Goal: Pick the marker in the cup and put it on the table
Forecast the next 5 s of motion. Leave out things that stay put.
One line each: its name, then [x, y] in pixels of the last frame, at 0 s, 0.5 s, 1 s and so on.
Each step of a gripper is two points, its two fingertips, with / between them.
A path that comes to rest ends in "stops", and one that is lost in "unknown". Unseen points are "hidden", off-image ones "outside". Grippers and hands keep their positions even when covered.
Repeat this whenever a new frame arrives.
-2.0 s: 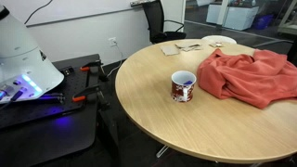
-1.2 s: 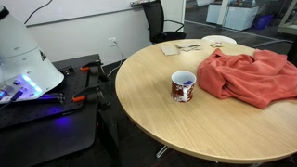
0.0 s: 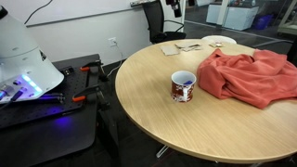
gripper: [180, 16]/[192, 5] [180, 19]/[196, 9] [177, 26]/[200, 17] [168, 33]/[194, 26] [165, 46]/[190, 41] [172, 57]/[191, 54] [177, 66]/[194, 63] [183, 73]/[194, 70] [182, 73]/[191, 71] [180, 76]/[189, 74] [179, 78]/[188, 77]

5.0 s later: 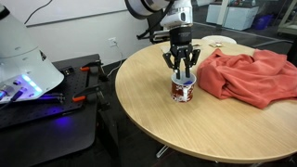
purple-capped marker: [184, 90] [184, 90] [184, 90] [185, 89] [186, 86] [188, 70] [184, 49] [173, 38] [161, 50] [152, 60] [150, 69]
gripper: [179, 78]/[188, 77] [181, 80]/[189, 78] [182, 82]/[190, 81] [183, 85]/[190, 84] [186, 84]/[189, 83] [188, 71]/[192, 70] [185, 46]/[189, 44] [173, 37]/[176, 35] [161, 50]/[163, 48] [153, 60]/[154, 59] [152, 61]/[155, 57]

